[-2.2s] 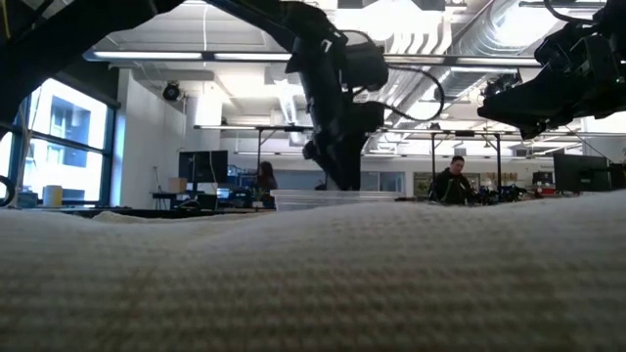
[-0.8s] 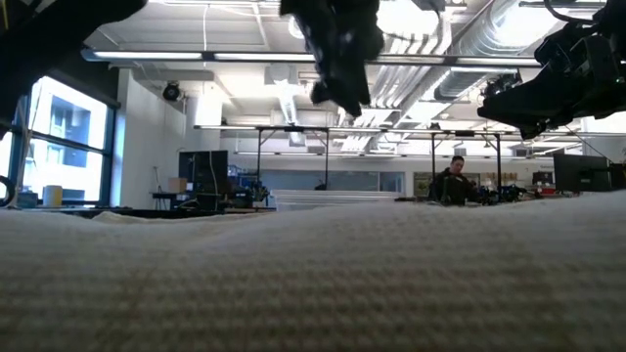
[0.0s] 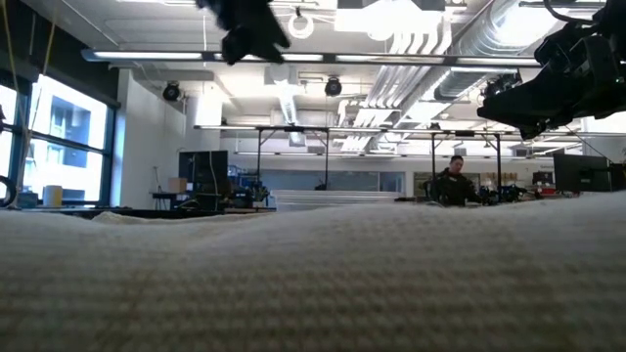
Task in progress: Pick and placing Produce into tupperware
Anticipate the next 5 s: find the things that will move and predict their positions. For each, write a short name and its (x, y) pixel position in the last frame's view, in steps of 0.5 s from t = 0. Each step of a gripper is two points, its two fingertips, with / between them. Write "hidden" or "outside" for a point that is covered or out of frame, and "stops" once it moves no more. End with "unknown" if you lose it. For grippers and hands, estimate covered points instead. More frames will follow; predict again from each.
robot's left gripper: (286, 63)/(291, 50) (224, 116)/(224, 107) (215, 124)/(209, 117) (206, 138)/(203, 132) (197, 143)/(192, 137) (219, 104)/(214, 95) (207, 115)/(201, 107) stops
robot's right gripper: (482, 108)/(477, 114) (482, 108)/(477, 114) (482, 108)/(477, 114) (482, 108)/(477, 114) (482, 108)/(477, 114) (482, 108)/(477, 114) (482, 108)/(477, 114) (482, 108)/(477, 114) (482, 106)/(478, 115) (480, 100)/(479, 117) (478, 88)/(477, 105)

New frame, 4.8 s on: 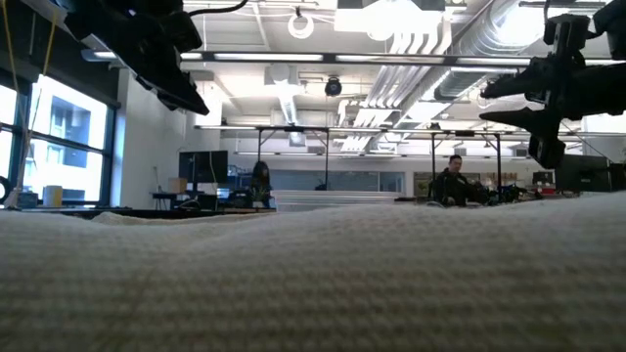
robot's right gripper: (479, 99)/(479, 117) (477, 78)/(475, 95) (483, 35)/(479, 51) outside/(486, 9) (418, 15)/(425, 24) (380, 113)/(389, 118) (371, 167)/(383, 170) (370, 164)/(382, 167) (367, 182)/(379, 185) (368, 182)/(380, 183) (368, 150)/(382, 150)

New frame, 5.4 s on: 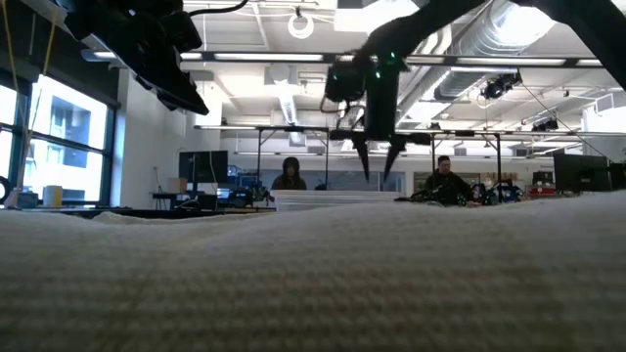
robot's right gripper: (370, 182)/(384, 183) (385, 201)/(398, 203) (381, 202)/(395, 205) (380, 202)/(399, 206) (380, 218)/(399, 221) (379, 222)/(398, 225) (379, 221)/(398, 224) (382, 222)/(394, 224) (380, 222)/(392, 224) (371, 208)/(383, 209) (354, 160)/(367, 160)

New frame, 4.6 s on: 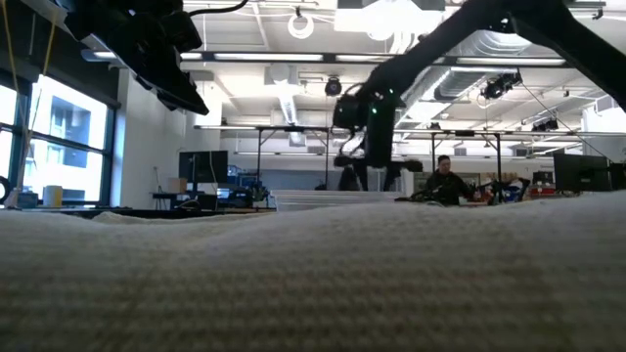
small red produce: hidden (360, 150) (347, 134) (337, 170) (333, 196) (350, 186) (366, 192) hidden hidden hidden hidden
robot's right gripper: (368, 200)/(380, 201) (355, 153)/(368, 153) (343, 139)/(358, 139) (318, 185)/(334, 188) (322, 204)/(339, 206) (358, 183)/(372, 183) (364, 197)/(377, 197) (363, 216)/(376, 217) (359, 222)/(371, 222) (354, 222)/(367, 223) (351, 222)/(365, 223)

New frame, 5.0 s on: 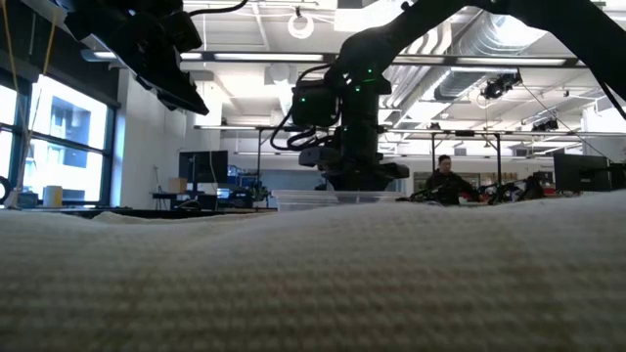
robot's right gripper: (351, 222)/(365, 223) (348, 220)/(365, 221) (345, 188)/(361, 188) (361, 146)/(377, 146) (344, 109)/(356, 112) (348, 87)/(361, 90) (348, 85)/(362, 88) (332, 81)/(349, 86) (309, 70)/(324, 78) (296, 111)/(312, 119) (303, 128)/(318, 136)

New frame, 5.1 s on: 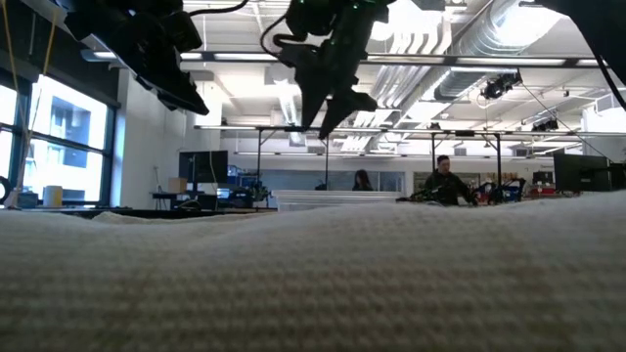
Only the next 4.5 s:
robot's right gripper: (308, 131)/(322, 138) (318, 134)/(332, 140) (344, 136)/(358, 145) (378, 66)/(391, 77) (374, 40)/(385, 54) (386, 51)/(396, 64) (405, 52)/(419, 60) (408, 111)/(424, 112) (428, 138)/(445, 137) (456, 161)/(474, 158)

